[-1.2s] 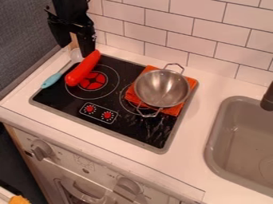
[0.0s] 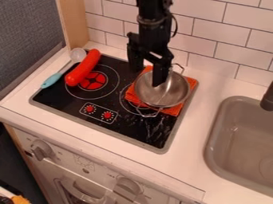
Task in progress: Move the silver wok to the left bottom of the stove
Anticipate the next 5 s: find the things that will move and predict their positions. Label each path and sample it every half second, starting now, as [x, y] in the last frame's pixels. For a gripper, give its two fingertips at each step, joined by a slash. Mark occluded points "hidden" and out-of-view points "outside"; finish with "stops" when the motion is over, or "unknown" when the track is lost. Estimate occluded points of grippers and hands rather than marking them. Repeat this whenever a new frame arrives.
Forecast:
silver wok: [162, 89] [164, 90] [166, 91] [166, 92] [165, 92] [134, 80] [104, 67] [81, 76] [63, 98] [61, 98] [56, 99]
black robot gripper: [136, 71]/[157, 85] [136, 76]/[153, 87] [136, 82]/[148, 88] [136, 86]/[145, 91] [135, 90]/[144, 95] [105, 72]/[112, 78] [74, 55]/[81, 60] [52, 62]/[58, 67] [35, 86]/[41, 89] [31, 86]/[43, 91] [41, 65]/[66, 78]

